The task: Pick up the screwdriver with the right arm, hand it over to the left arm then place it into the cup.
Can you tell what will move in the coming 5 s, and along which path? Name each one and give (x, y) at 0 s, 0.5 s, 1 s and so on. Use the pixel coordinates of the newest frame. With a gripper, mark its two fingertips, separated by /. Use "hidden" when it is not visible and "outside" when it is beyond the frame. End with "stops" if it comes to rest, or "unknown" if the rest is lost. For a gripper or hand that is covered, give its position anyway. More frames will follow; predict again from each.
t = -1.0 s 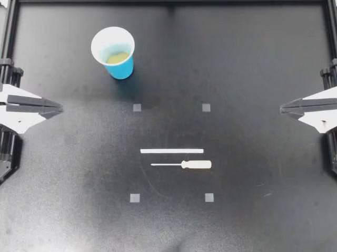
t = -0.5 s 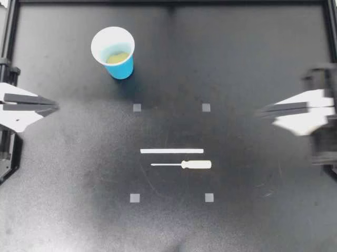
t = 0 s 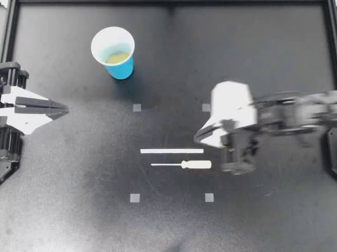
yellow-handled screwdriver: (181, 164) (181, 164) (181, 164) (181, 164) (179, 161) (174, 152) (170, 144) (153, 128) (148, 121) (144, 114) (139, 107)
robot's left gripper: (62, 109)/(61, 113) (62, 111)/(62, 115) (62, 112)/(61, 116) (61, 112)/(61, 116) (61, 112)/(61, 116) (73, 109)/(72, 124) (100, 100)/(99, 135) (130, 98)/(130, 132) (138, 101)/(138, 129) (139, 114)/(139, 115) (139, 114)/(139, 115)
robot's right gripper: (199, 139)/(199, 135) (186, 169)/(187, 143) (186, 174)/(187, 149) (186, 174)/(187, 150) (187, 168)/(187, 160) (184, 164)/(184, 159) (175, 146)/(175, 141) (159, 132)/(159, 126) (155, 125)/(155, 119) (155, 124)/(155, 119) (154, 136)/(156, 101)

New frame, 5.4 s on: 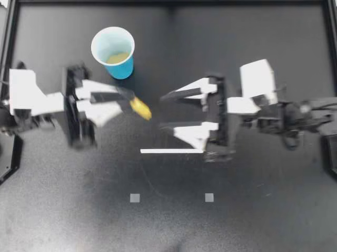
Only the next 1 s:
yellow-handled screwdriver: (135, 102) (120, 67) (105, 33)
robot's left gripper: (123, 92)/(123, 94) (92, 29)/(93, 30) (95, 27)/(99, 32)
robot's right gripper: (170, 128)/(171, 93) (195, 123)/(195, 86) (195, 122)/(195, 85)

